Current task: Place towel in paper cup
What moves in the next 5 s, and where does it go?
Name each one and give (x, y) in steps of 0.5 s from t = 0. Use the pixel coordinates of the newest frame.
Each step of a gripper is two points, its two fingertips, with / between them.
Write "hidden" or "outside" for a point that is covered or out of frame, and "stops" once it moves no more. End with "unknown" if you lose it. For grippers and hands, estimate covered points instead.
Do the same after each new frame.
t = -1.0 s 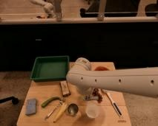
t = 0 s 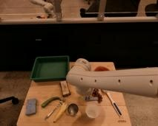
small blue-gray towel: (91, 99) (95, 103) (97, 106) (96, 111) (94, 113) (94, 114) (94, 113) (94, 112) (94, 112) (94, 112) (94, 115)
robot's right gripper: (87, 98)/(86, 98) (91, 102)/(90, 101) (93, 105)/(92, 105) (92, 109)/(90, 109) (91, 112)/(89, 112) (88, 113)/(87, 113) (88, 112)/(87, 112) (89, 111)/(88, 111) (94, 112)/(84, 111) (99, 112)/(79, 110) (99, 112)/(79, 110)

